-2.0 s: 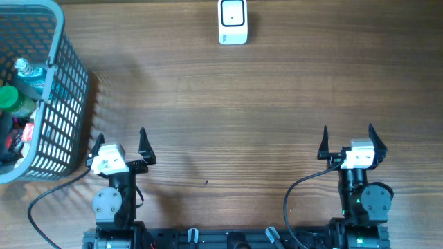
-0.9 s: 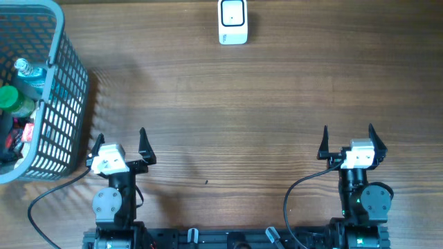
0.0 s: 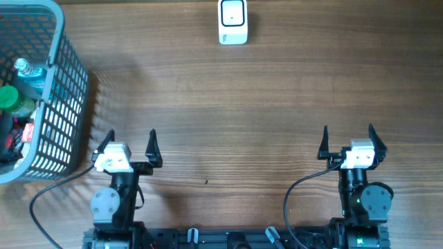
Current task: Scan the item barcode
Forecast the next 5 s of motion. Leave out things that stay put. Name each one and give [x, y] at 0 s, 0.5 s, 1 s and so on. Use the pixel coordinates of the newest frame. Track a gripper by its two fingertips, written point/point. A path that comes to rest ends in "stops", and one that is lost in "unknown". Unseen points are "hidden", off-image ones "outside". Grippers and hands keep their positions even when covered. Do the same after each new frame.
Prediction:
blue mouthwash bottle: [39, 79] hidden hidden hidden [39, 79] [39, 79] [39, 79] [39, 79] [38, 77] [36, 63] [92, 42]
robot's left gripper: [114, 131]/[151, 130] [91, 86]/[135, 83] [95, 74]/[140, 73] [36, 60]/[81, 35] [1, 83]/[31, 41] outside [13, 86]/[24, 51] [37, 84]/[43, 57] [39, 80]/[43, 66] outside [0, 30]/outside

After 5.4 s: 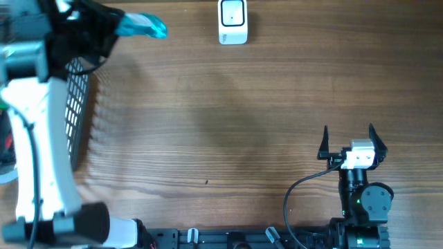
blue mouthwash bottle: [137, 26] [161, 49] [185, 73] [208, 96] stops
robot's left gripper: [117, 29]/[122, 14] [169, 71]/[180, 63] [198, 77]/[208, 77] [201, 94]/[215, 100] [186, 75]/[219, 90] outside outside/[10, 80] [1, 117]/[13, 86] [4, 117]/[16, 86] [15, 119]/[25, 94] [9, 117]/[17, 99]

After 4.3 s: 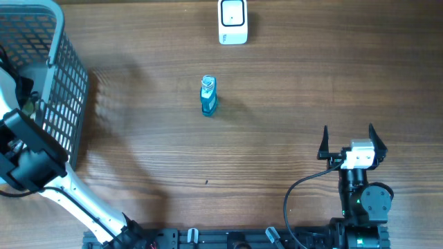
small pink tissue pack: hidden hidden hidden [28, 132] [27, 136] [24, 141] stops
robot's left gripper: [15, 116]/[24, 96] [9, 120]/[19, 97] [8, 120]/[17, 100] outside outside [20, 109]/[24, 78] [16, 120]/[18, 90] [24, 122]/[27, 103] outside [101, 59]/[122, 37] [139, 91]/[157, 79]

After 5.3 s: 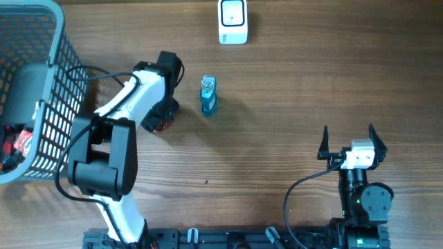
small pink tissue pack: [24, 142] [24, 142] [24, 142] [24, 142] [24, 142] [24, 142] hidden [24, 137] hidden hidden [3, 79]
robot's left gripper: [147, 127]/[163, 114] [142, 136]/[165, 116] [97, 87]/[121, 53] outside outside/[12, 119] [24, 157]/[38, 127] [33, 150]/[42, 131] [8, 147]/[22, 112] [32, 157]/[45, 127] [35, 146]/[40, 134] [10, 109]/[15, 92]

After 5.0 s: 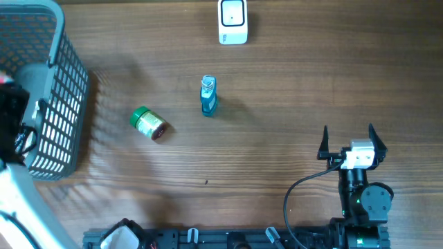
small pink tissue pack: [3, 79] [124, 50] hidden [184, 120] stops
robot's left gripper: [11, 103]/[16, 85] [170, 87]/[186, 80] [180, 113]/[194, 108] [154, 115]/[183, 104] outside outside/[4, 110] outside/[28, 137] outside/[28, 140] outside/[31, 139] [5, 148]/[32, 141] outside/[16, 143]

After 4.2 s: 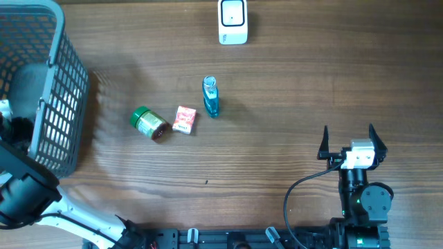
black and red packet: hidden hidden hidden hidden hidden hidden [41, 42] [101, 75] [161, 108] [185, 121] [185, 121]
robot's left gripper: outside/[36, 139] outside/[22, 145] outside/[14, 138] [0, 143]/[17, 139] [8, 144]/[10, 144] [40, 96]/[40, 96] [44, 49]/[44, 49] [177, 115]/[177, 115] [172, 125]/[187, 126] [137, 94]/[178, 97] outside/[10, 63]

